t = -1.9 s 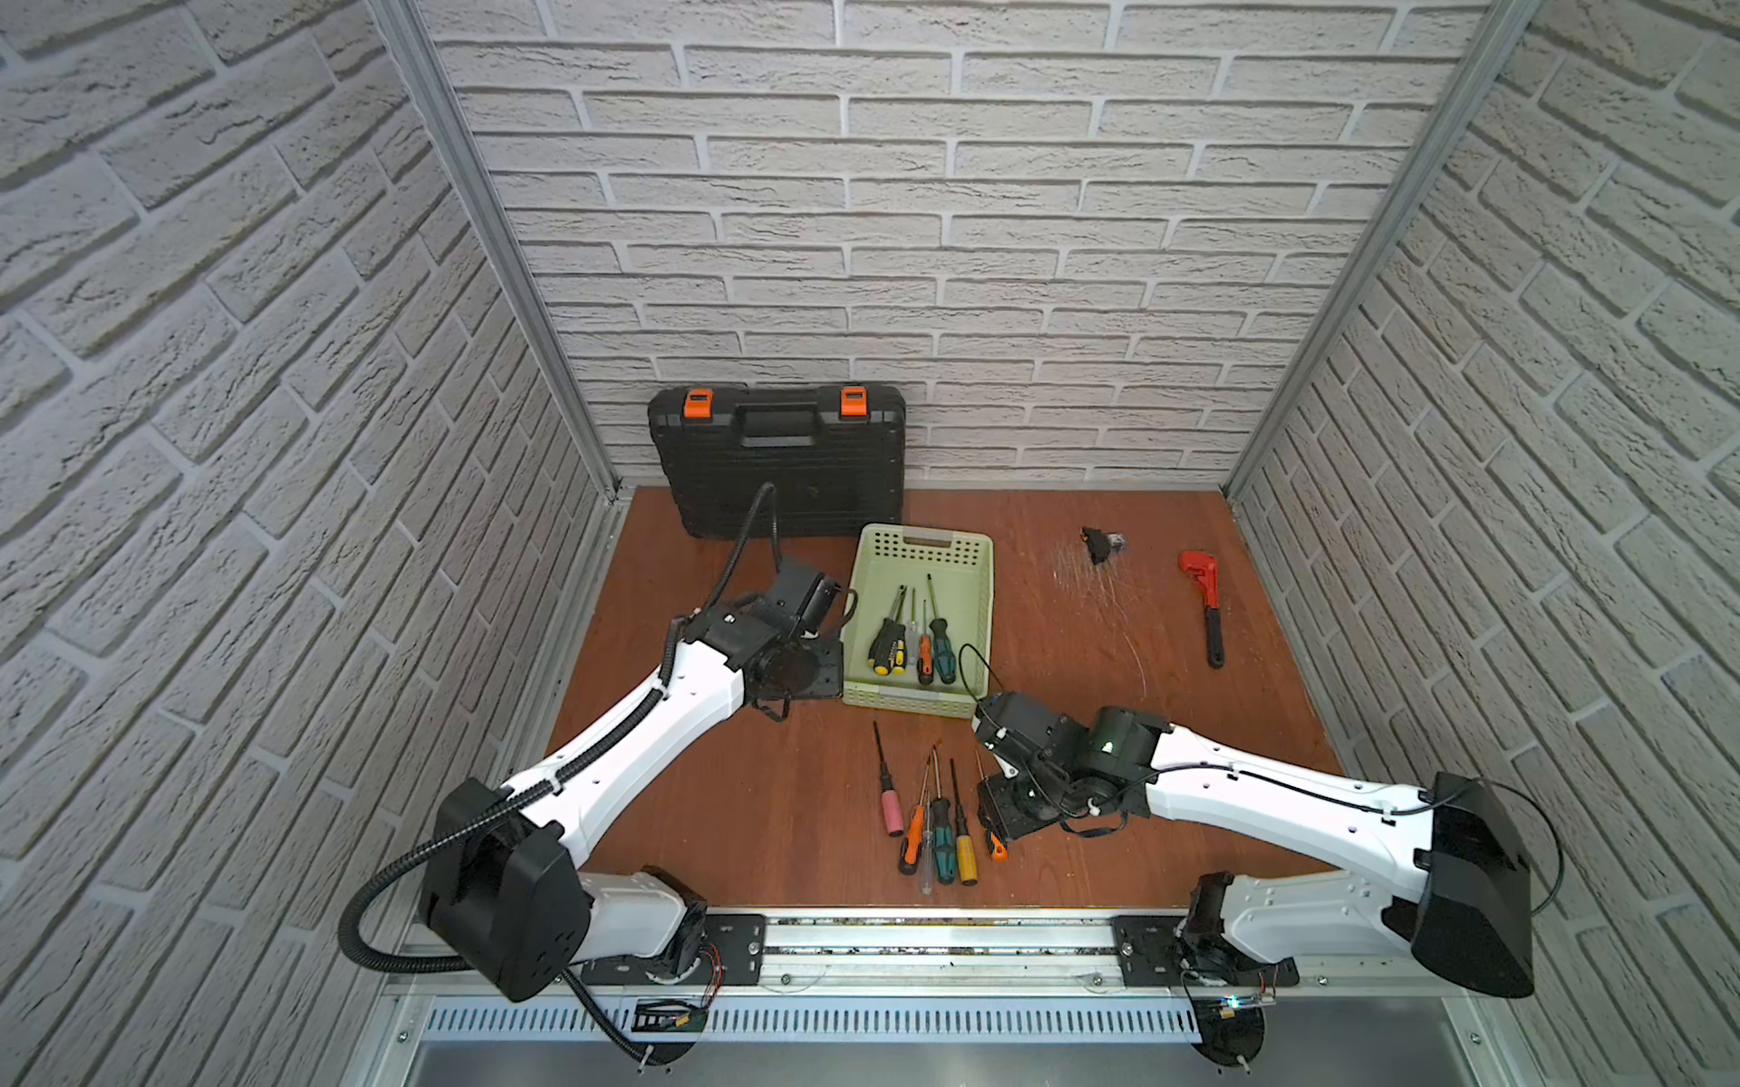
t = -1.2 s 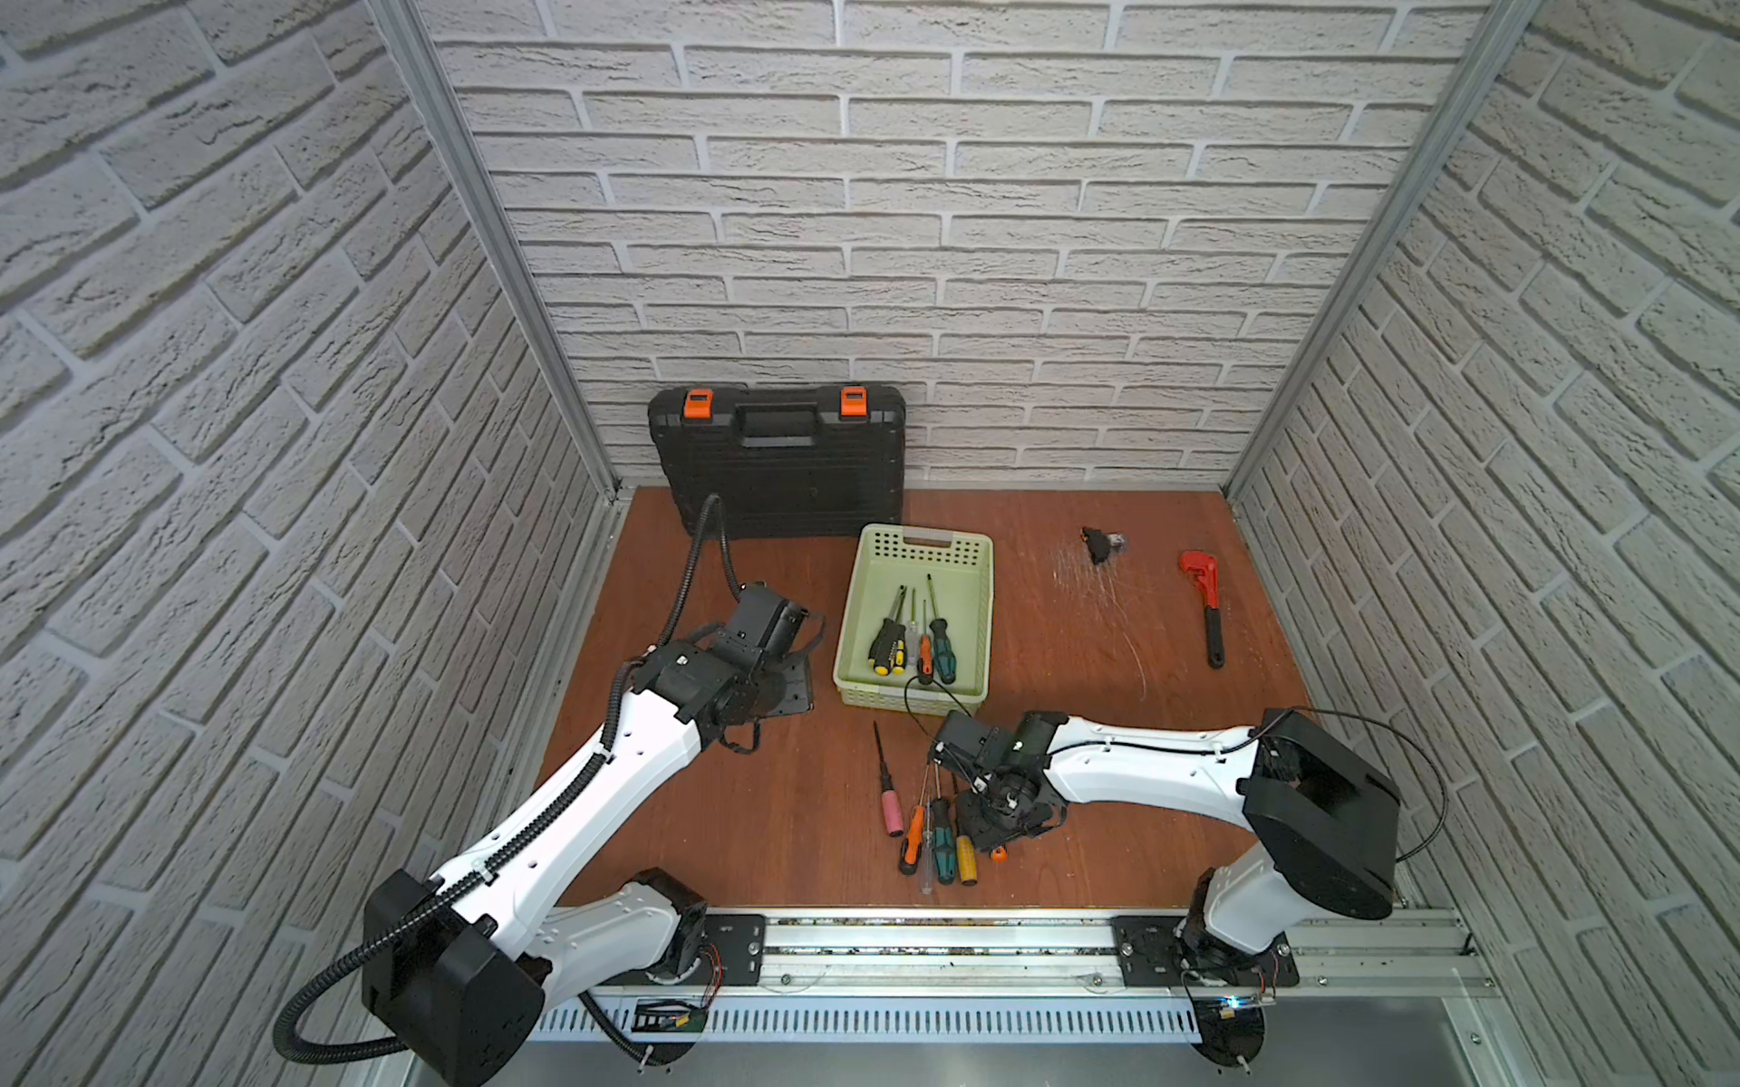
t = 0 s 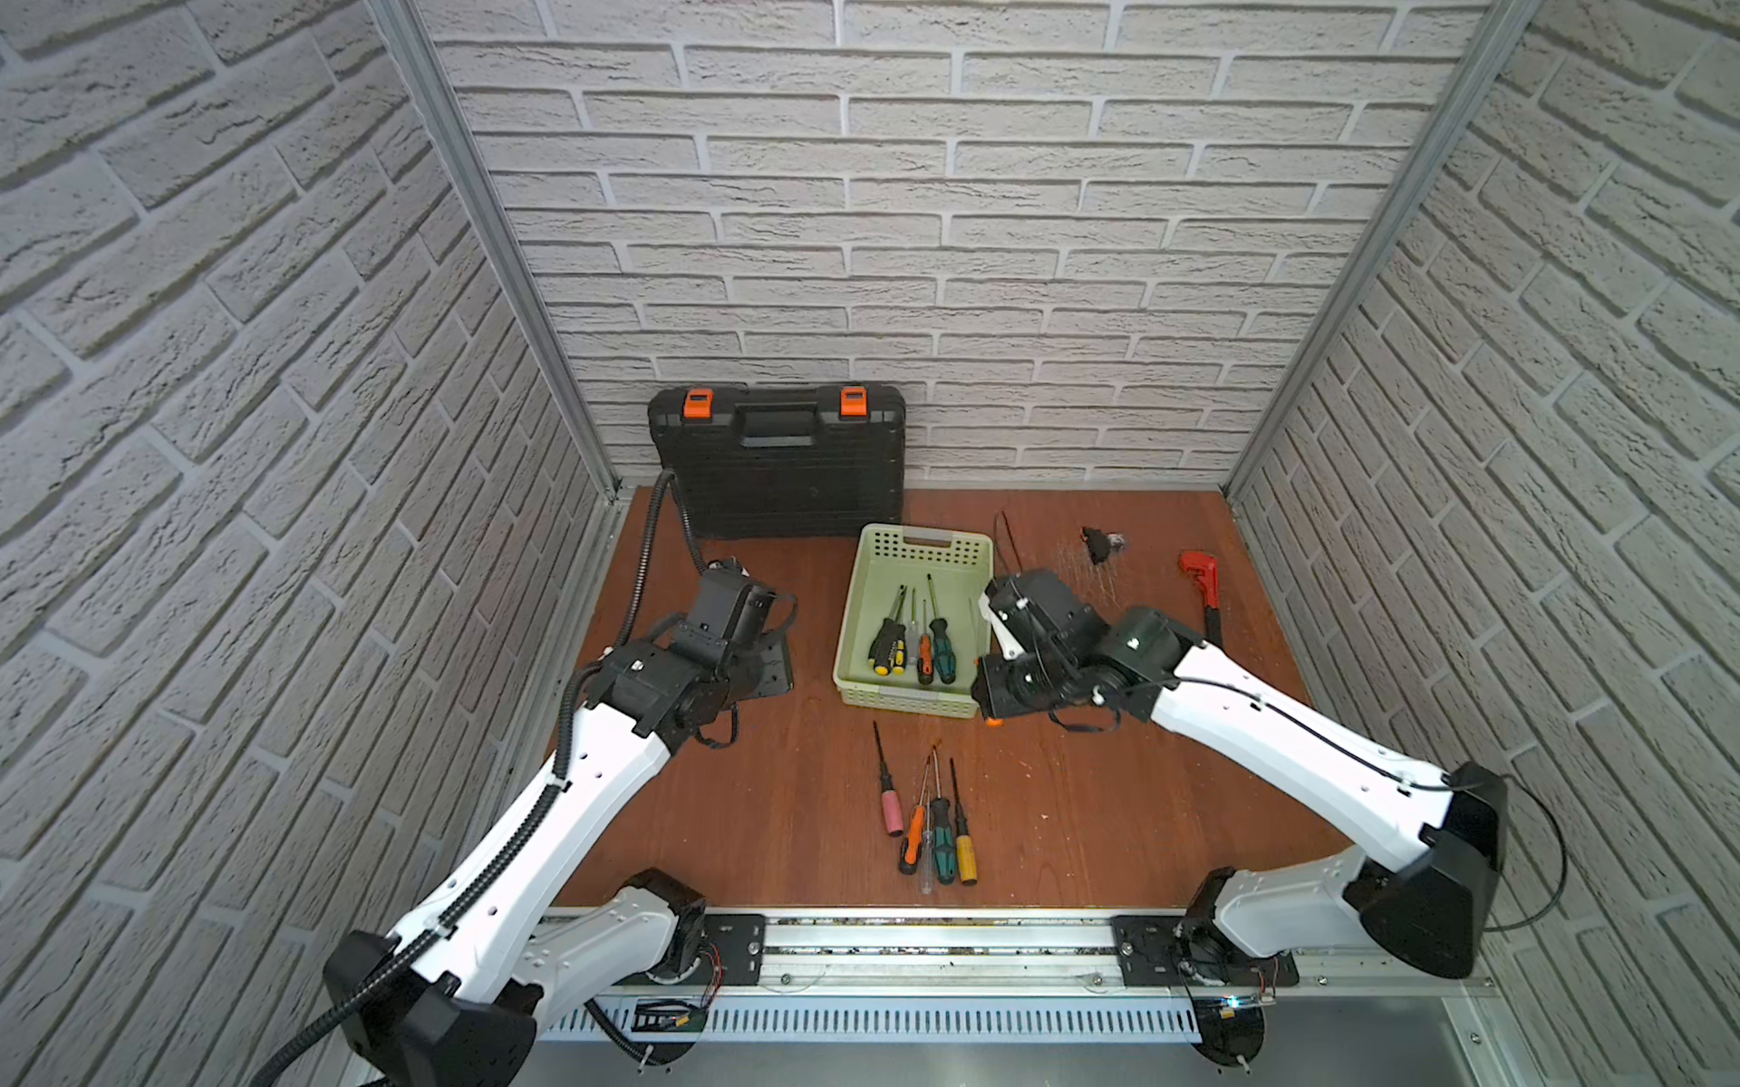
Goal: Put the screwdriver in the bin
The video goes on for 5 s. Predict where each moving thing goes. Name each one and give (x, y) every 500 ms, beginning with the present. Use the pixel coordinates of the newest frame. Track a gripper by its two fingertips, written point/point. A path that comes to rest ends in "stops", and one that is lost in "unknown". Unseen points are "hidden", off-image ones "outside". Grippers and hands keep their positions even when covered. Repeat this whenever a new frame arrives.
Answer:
small orange and black screwdriver: (984, 685) (964, 656) (957, 647) (966, 652) stops
pink-handled screwdriver: (886, 788) (886, 788) (886, 788) (886, 788) (886, 788) (886, 788) (886, 788) (884, 790) (869, 793) (828, 772) (884, 656)
robot's left gripper: (742, 664)/(784, 656) (717, 701)/(760, 691) (707, 714)/(752, 704) (712, 715)/(758, 705) (805, 788)/(839, 784) (860, 789)/(896, 787) (871, 800)/(904, 799) (884, 804)/(898, 803) (865, 807)/(879, 806) (818, 774)/(832, 772) (895, 631)/(908, 633)
robot's right gripper: (977, 692)/(993, 690) (938, 655)/(952, 653) (949, 661)/(964, 659) (946, 656)/(967, 652) (922, 637)/(944, 629) (960, 725)/(980, 715) (973, 732)/(994, 724) (969, 733)/(990, 725) (959, 735)/(979, 727) (949, 712)/(968, 704) (959, 715)/(979, 708)

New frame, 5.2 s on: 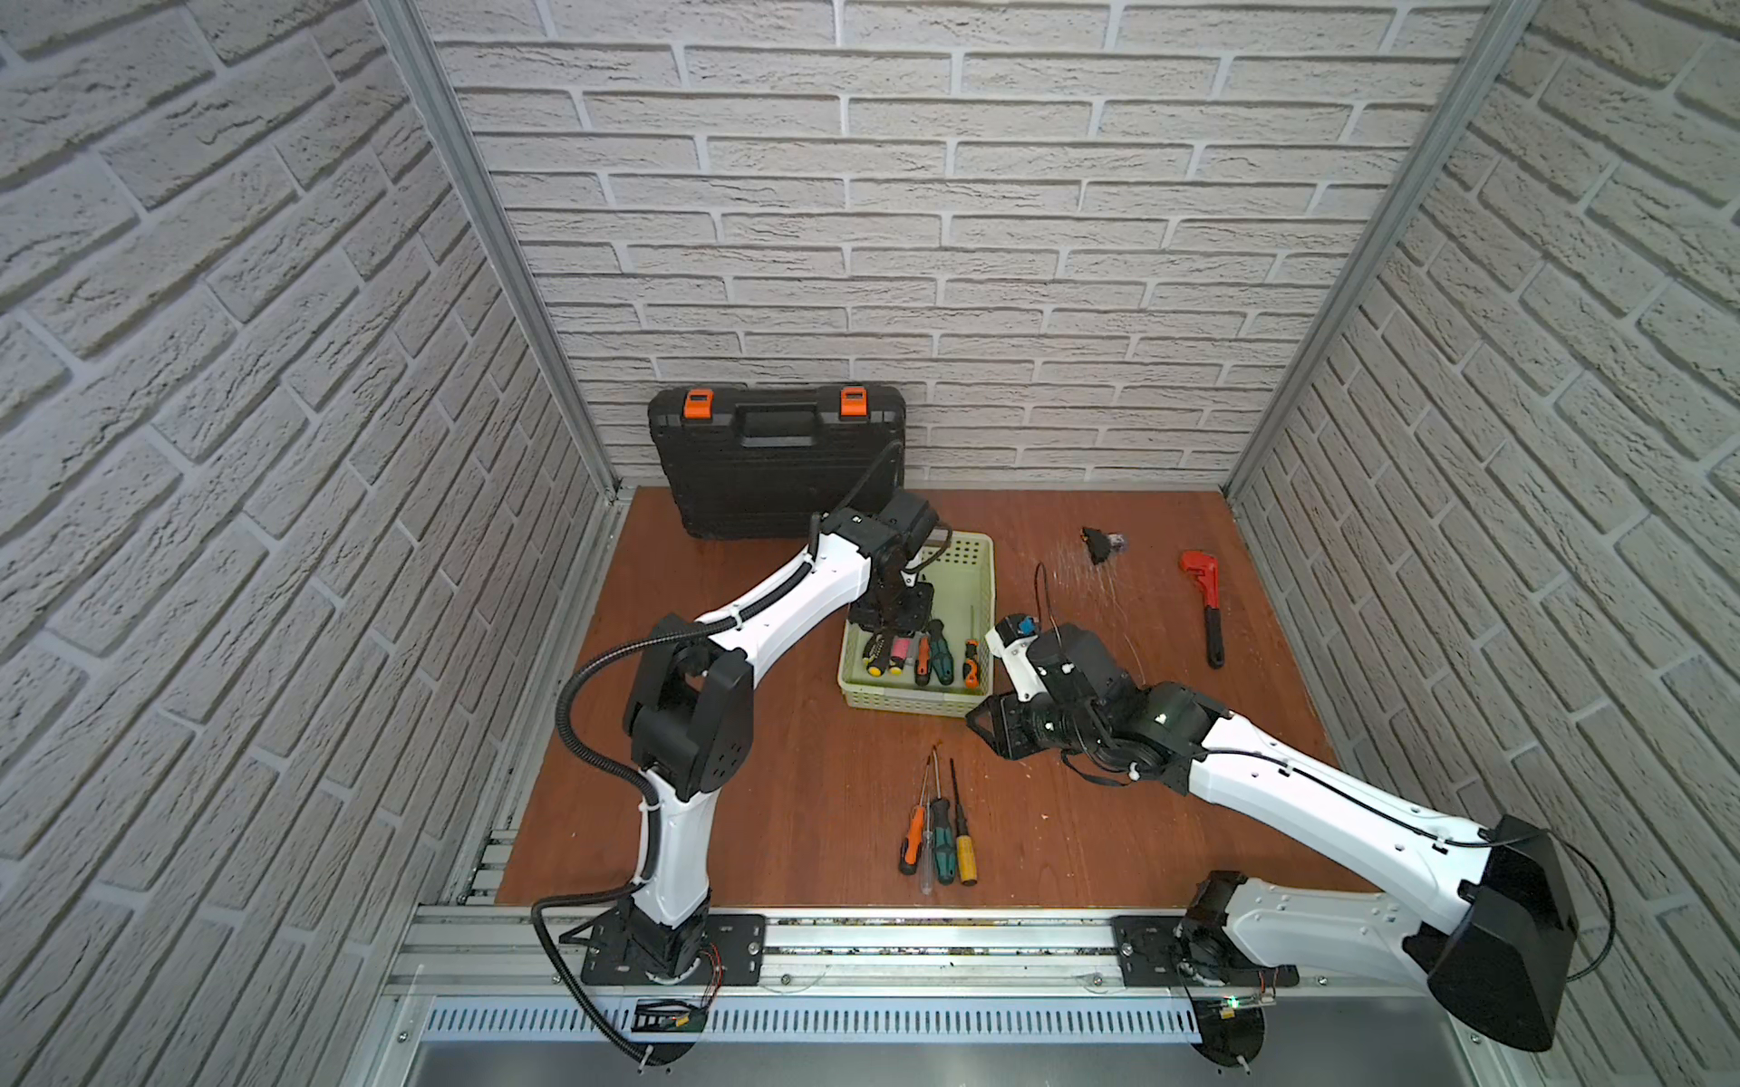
yellow-handled screwdriver: (962, 832) (962, 832) (962, 832) (962, 832) (962, 832) (962, 832) (962, 832) (963, 832) (968, 832) (995, 780) (952, 622)
robot's left gripper: (904, 632)/(916, 634) (917, 642)/(928, 643) (919, 649)/(931, 649) (912, 656)/(937, 655) (900, 629)/(927, 629) (822, 687)/(854, 686) (802, 700)/(835, 697) (792, 701)/(826, 697) (783, 702)/(817, 698) (777, 682)/(811, 677) (777, 680)/(810, 673)
robot's right gripper: (967, 722)/(987, 716) (971, 738)/(991, 733) (970, 738)/(990, 733) (970, 738)/(991, 733) (974, 772)/(997, 765) (963, 850)/(988, 841) (956, 853)/(983, 844) (957, 855)/(981, 846) (965, 853)/(977, 849) (995, 814)/(1009, 810) (950, 651)/(963, 648)

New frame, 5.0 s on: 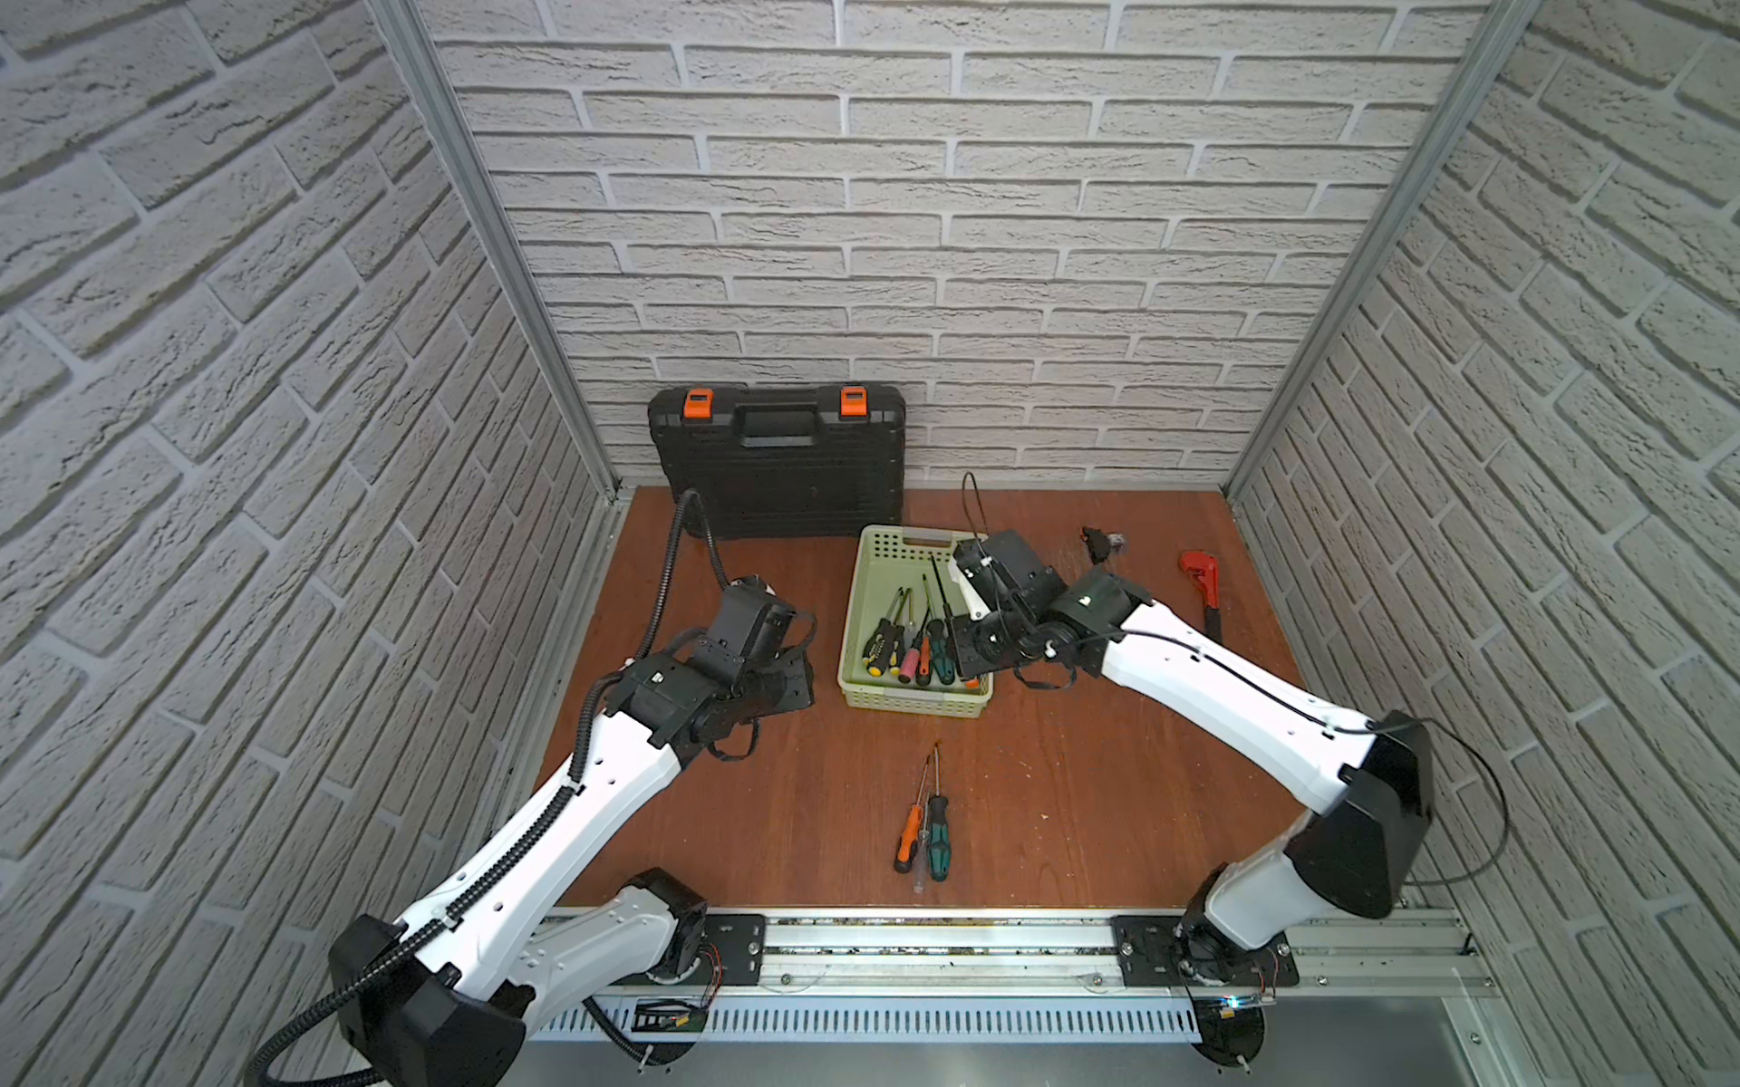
large orange and black screwdriver: (911, 821) (911, 821) (911, 821) (911, 821) (911, 821) (911, 821) (911, 821) (911, 821) (903, 821) (897, 821) (882, 761)
robot's left gripper: (777, 680)/(810, 673) (759, 691)/(793, 684) (746, 696)/(781, 690) (732, 691)/(769, 685) (751, 691)/(791, 683) (826, 753)/(858, 751) (885, 824)/(915, 833) (895, 825)/(925, 833) (886, 836)/(912, 842) (888, 838)/(904, 841) (860, 810)/(877, 812)
robot's right gripper: (950, 651)/(963, 648) (941, 653)/(952, 651) (947, 662)/(958, 659) (949, 666)/(963, 664) (943, 649)/(964, 645) (950, 641)/(971, 634) (980, 688)/(1000, 681) stops

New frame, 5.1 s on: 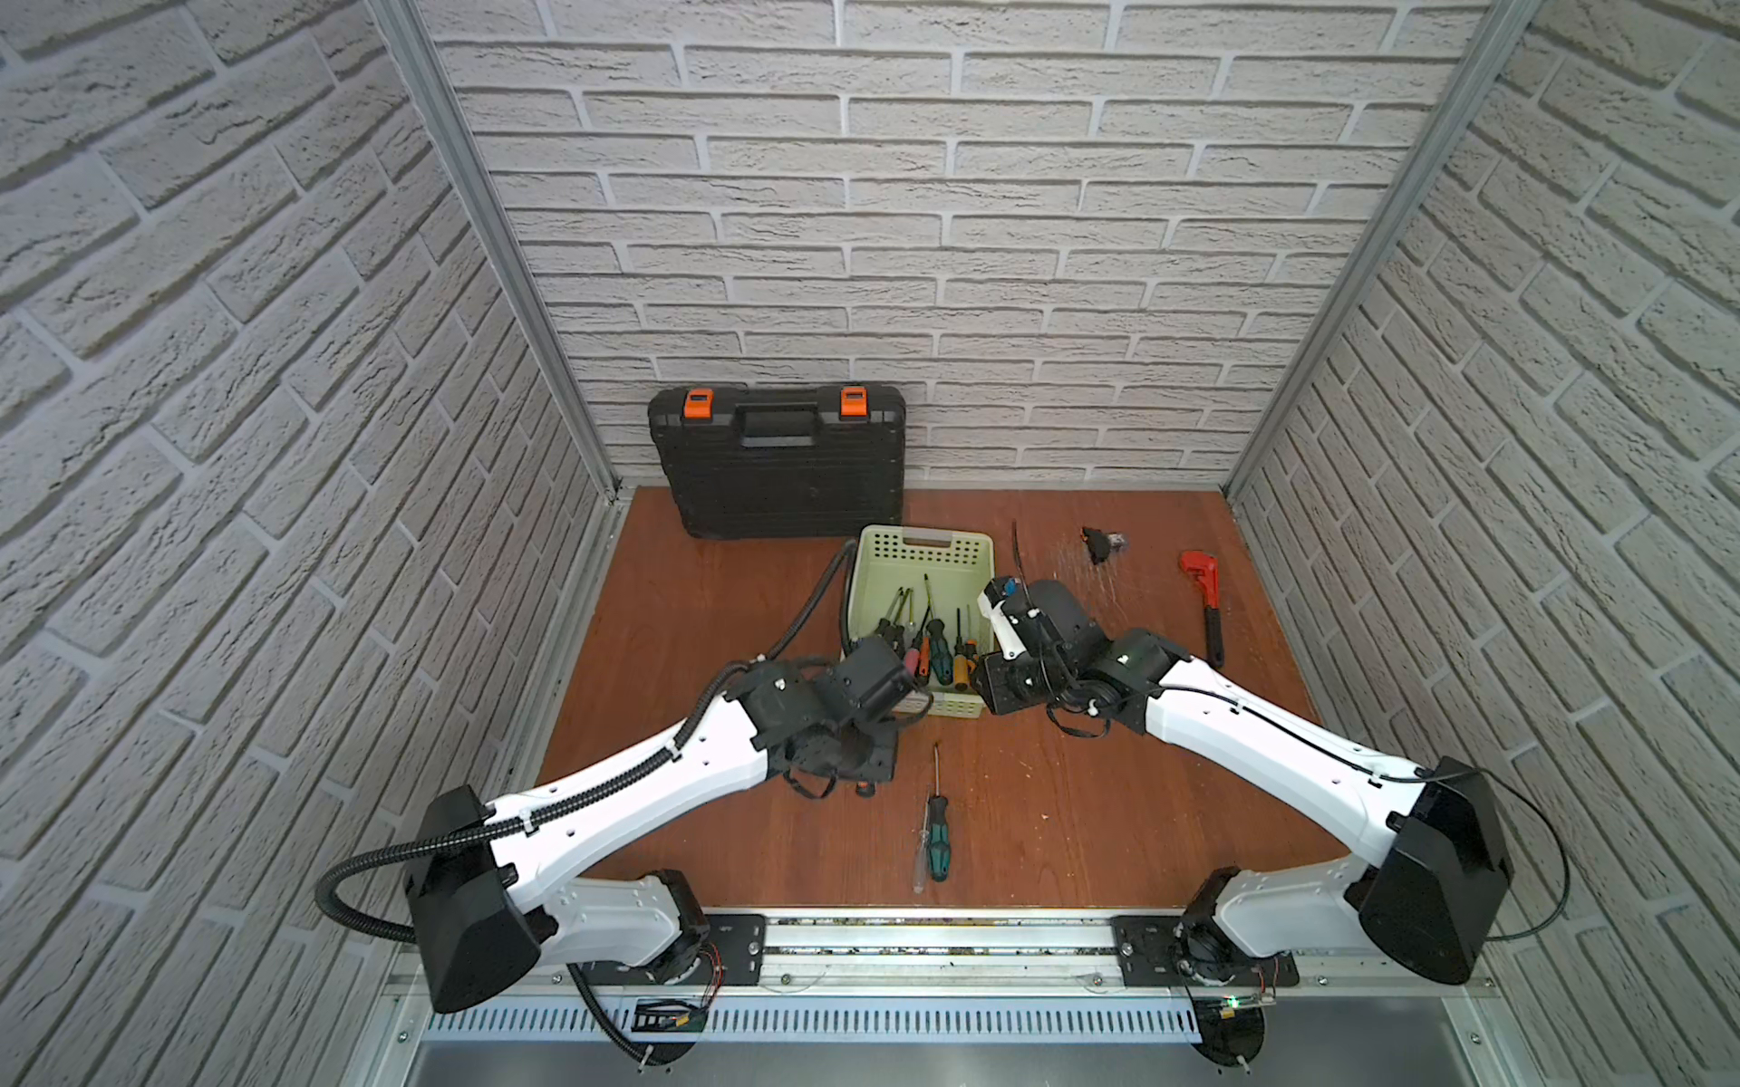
large orange and black screwdriver: (878, 745) (884, 638) stops
robot's left gripper: (865, 757)/(881, 759) (883, 635)/(898, 636) (873, 651)/(885, 653) (869, 649)/(881, 652) (861, 645)/(885, 650) (850, 623)/(878, 627) (812, 664)/(844, 665) (778, 692)/(811, 692) (770, 693)/(802, 693) stops
robot's right gripper: (971, 682)/(990, 677) (957, 681)/(975, 676) (963, 711)/(982, 705) (963, 712)/(981, 706) (961, 713)/(980, 707) (953, 733)/(974, 726) (941, 807)/(970, 796) (931, 835)/(959, 824) (930, 832)/(954, 822) (937, 829)/(960, 820) (946, 828)/(961, 822)

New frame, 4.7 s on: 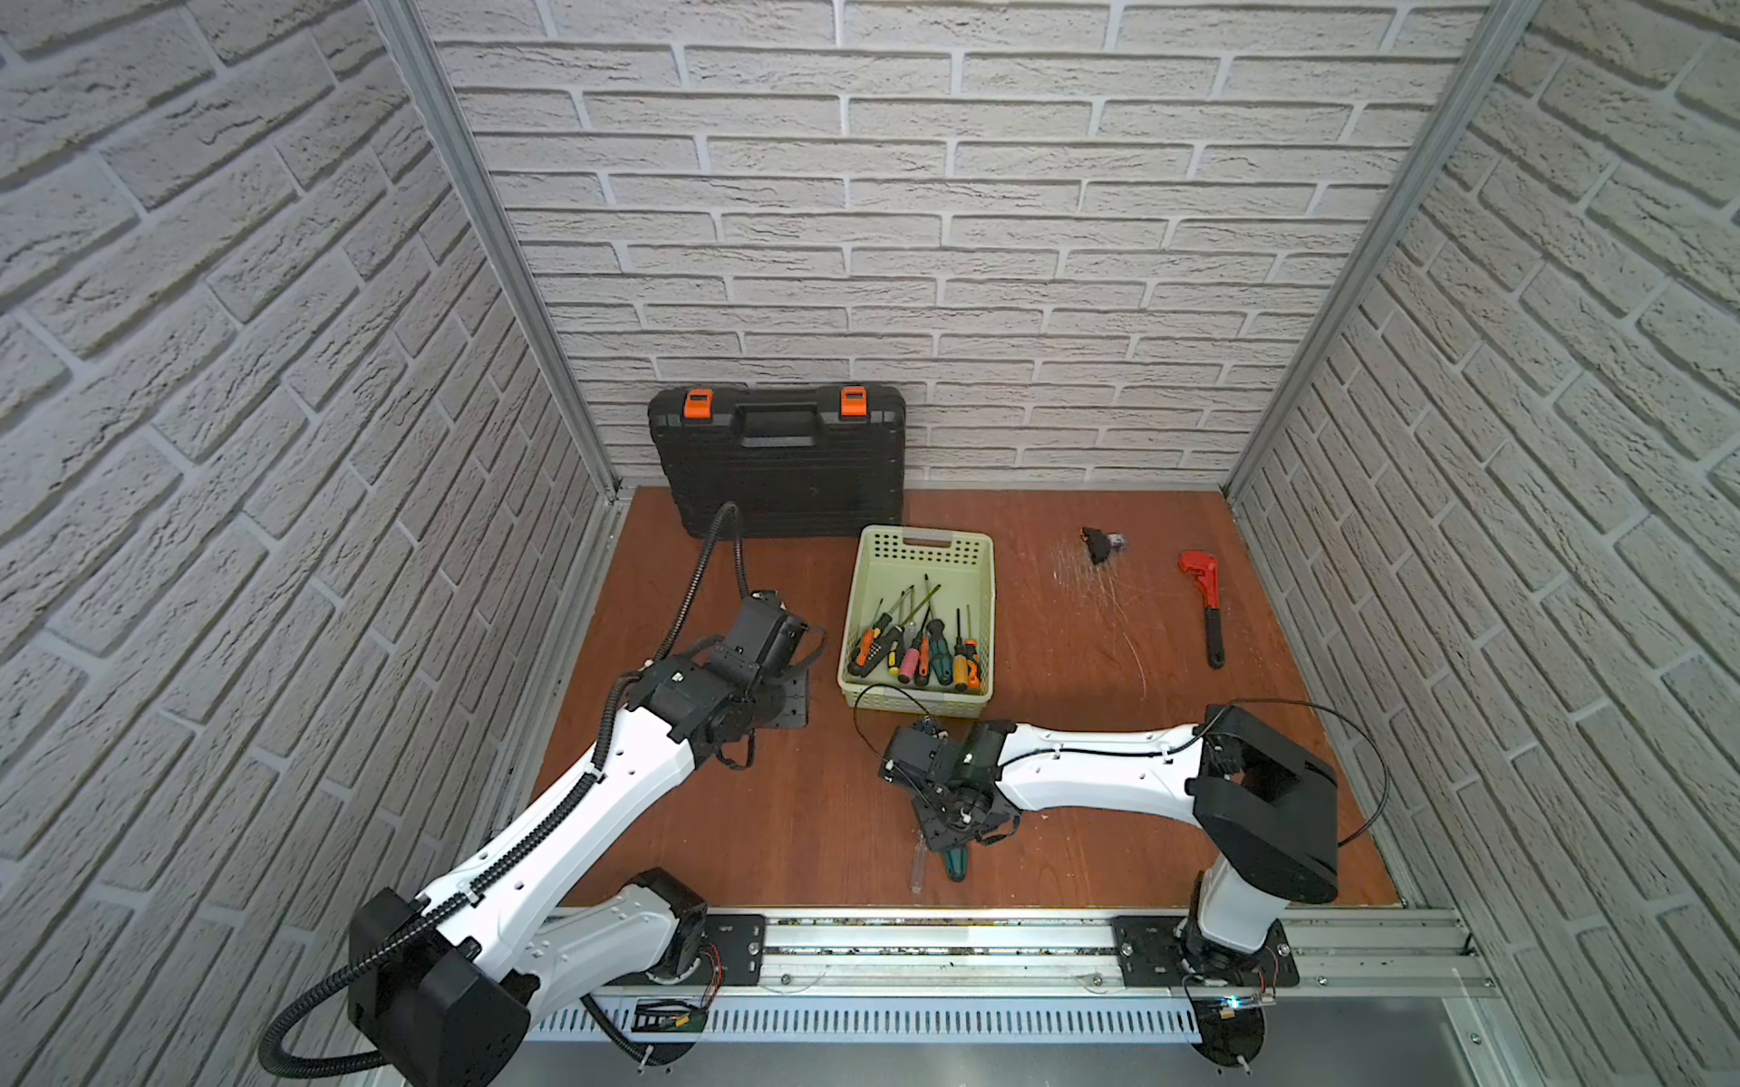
green and black screwdriver: (949, 823) (963, 826) (1006, 823) (963, 666) (950, 645) stops
robot's left gripper: (767, 693)/(800, 692) (763, 692)/(796, 691) (777, 666)/(810, 664) (771, 668)/(805, 662) (761, 685)/(795, 681) (741, 678)/(777, 674) (749, 692)/(791, 690) (850, 773)/(882, 780) (911, 852)/(943, 860) (912, 857)/(939, 861) (919, 864)/(927, 865)
robot's right gripper: (940, 829)/(962, 821) (956, 828)/(971, 822) (992, 827)/(1006, 817) (952, 663)/(966, 660) (937, 645)/(951, 643) (945, 659)/(959, 657) (938, 654)/(959, 650) (940, 616)/(962, 611) (981, 658)/(1003, 652) (994, 673)/(1016, 667) (1005, 670)/(1028, 666)

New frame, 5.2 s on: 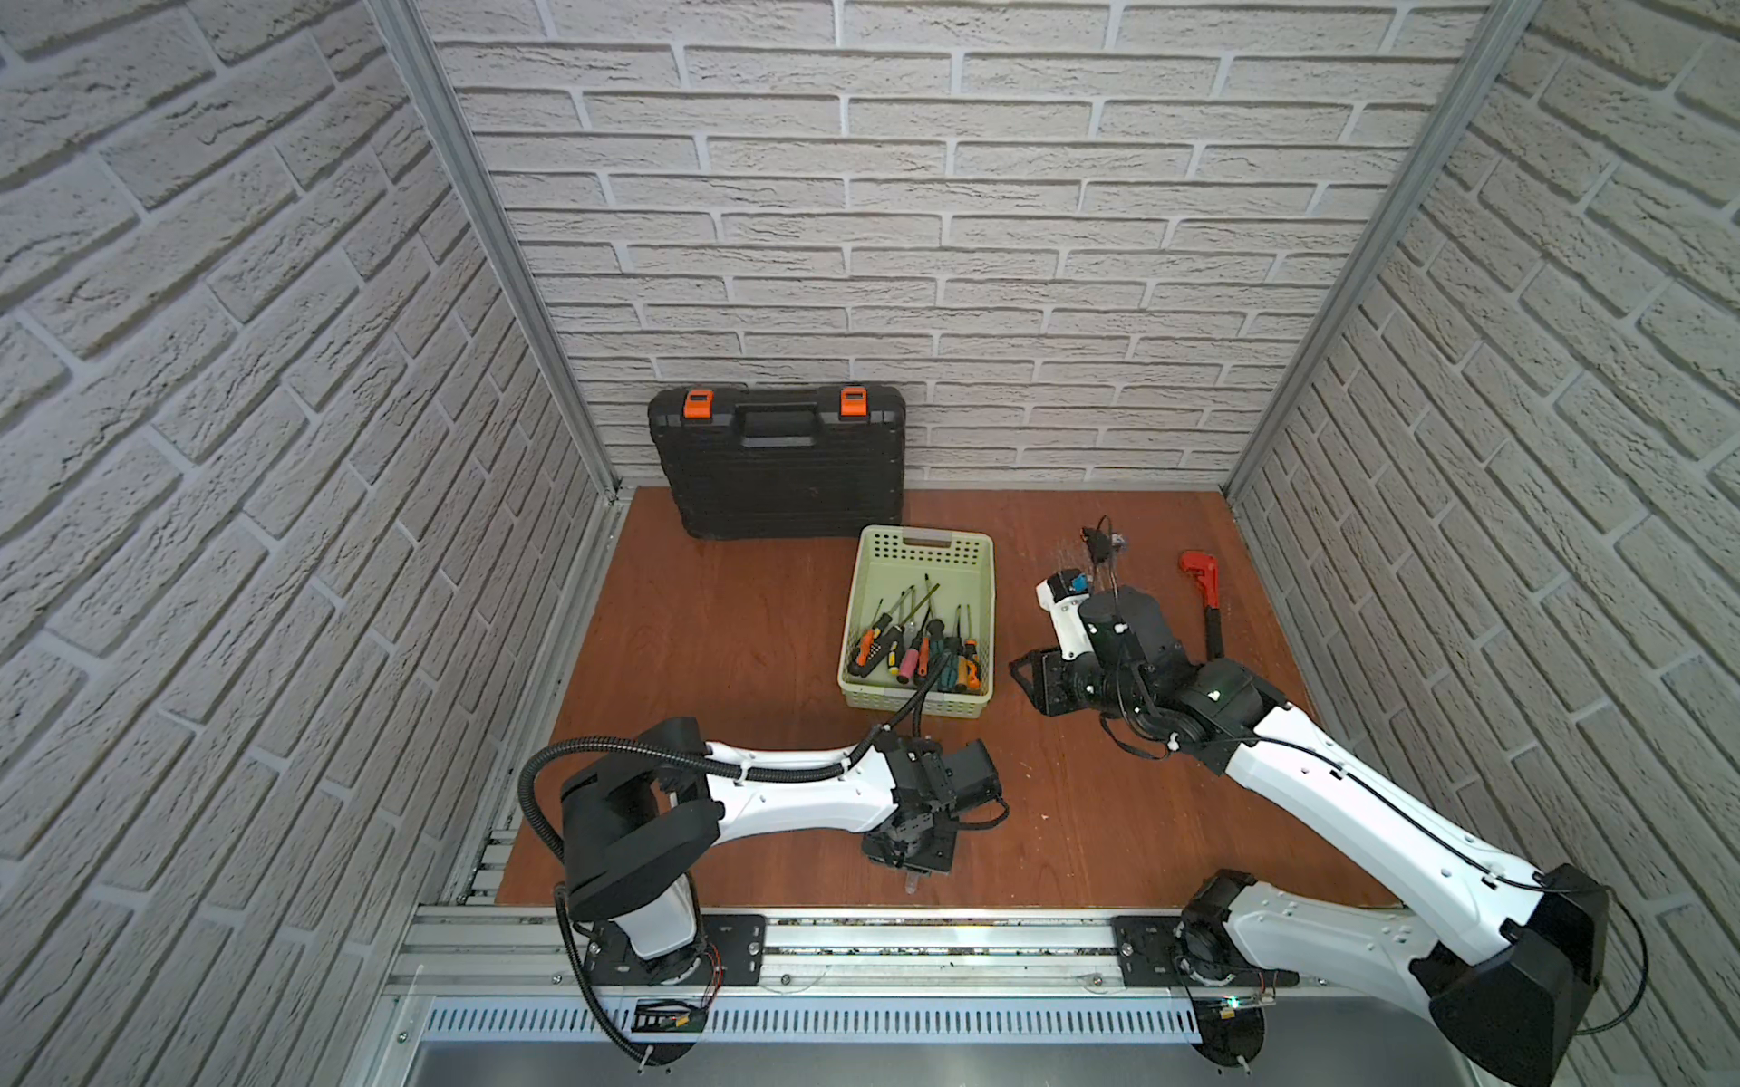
thin clear screwdriver: (913, 848) (922, 772) hidden hidden hidden (905, 647) stops
robot's left gripper: (912, 860)/(920, 861) (923, 776)/(931, 776) (912, 636)/(919, 636) (908, 656)/(915, 657) (903, 659)/(918, 661) (877, 632)/(911, 637) (726, 593)/(791, 580) (661, 659)/(725, 647) (654, 646)/(719, 639) stops
robot's right gripper: (1011, 669)/(1034, 664) (1008, 665)/(1031, 661) (1004, 658)/(1027, 653) (1003, 668)/(1026, 662) (1002, 670)/(1028, 663) (1007, 663)/(1039, 654) (1047, 563)/(1117, 549) (1091, 627)/(1157, 618) (1091, 627)/(1155, 622) (1078, 640)/(1139, 634) (1078, 640)/(1139, 633)

